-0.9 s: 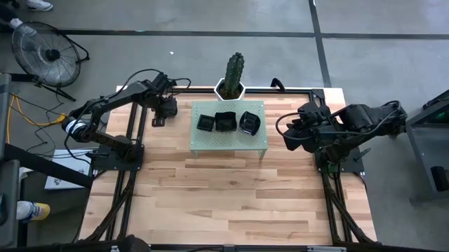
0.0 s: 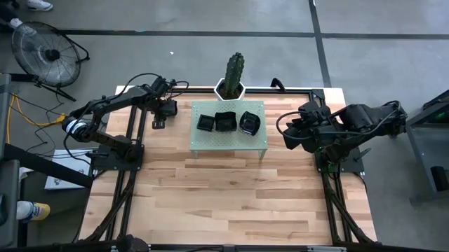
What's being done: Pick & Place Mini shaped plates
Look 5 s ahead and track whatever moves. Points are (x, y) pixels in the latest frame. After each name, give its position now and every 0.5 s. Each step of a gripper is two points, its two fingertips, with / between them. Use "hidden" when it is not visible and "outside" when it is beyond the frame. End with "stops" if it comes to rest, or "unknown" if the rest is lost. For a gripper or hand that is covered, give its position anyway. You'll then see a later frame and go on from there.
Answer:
black square mini plate: (168, 107) (168, 107) (168, 107) (168, 107) (166, 103) (161, 97) (174, 95) (199, 96) (216, 114) (221, 116) (223, 116)
robot's left gripper: (166, 112)/(166, 118) (167, 112)/(167, 119) (167, 113)/(167, 118) (166, 116)/(166, 118) (163, 116)/(163, 117) (157, 108)/(157, 108) (163, 99)/(163, 99) (189, 104)/(189, 104) (207, 120)/(207, 120) (210, 118)/(210, 118) (213, 115)/(213, 115)

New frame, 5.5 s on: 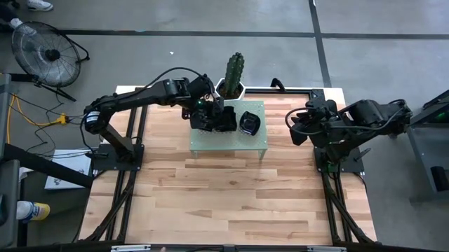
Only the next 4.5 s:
robot's left gripper: (214, 115)/(214, 115) (217, 114)/(217, 114) (218, 113)/(216, 114) (217, 113)/(215, 114) (207, 113)/(207, 113) (178, 117)/(178, 117) (180, 120)/(180, 120) (181, 121)/(181, 121) (181, 121)/(181, 121) (178, 127)/(178, 127)
robot's right gripper: (292, 118)/(296, 115) (292, 118)/(296, 115) (292, 119)/(296, 116) (292, 120)/(296, 116) (292, 116)/(297, 112) (300, 122)/(300, 122) (295, 124)/(295, 124) (284, 130)/(284, 130) (280, 135)/(280, 135) (280, 132)/(280, 132)

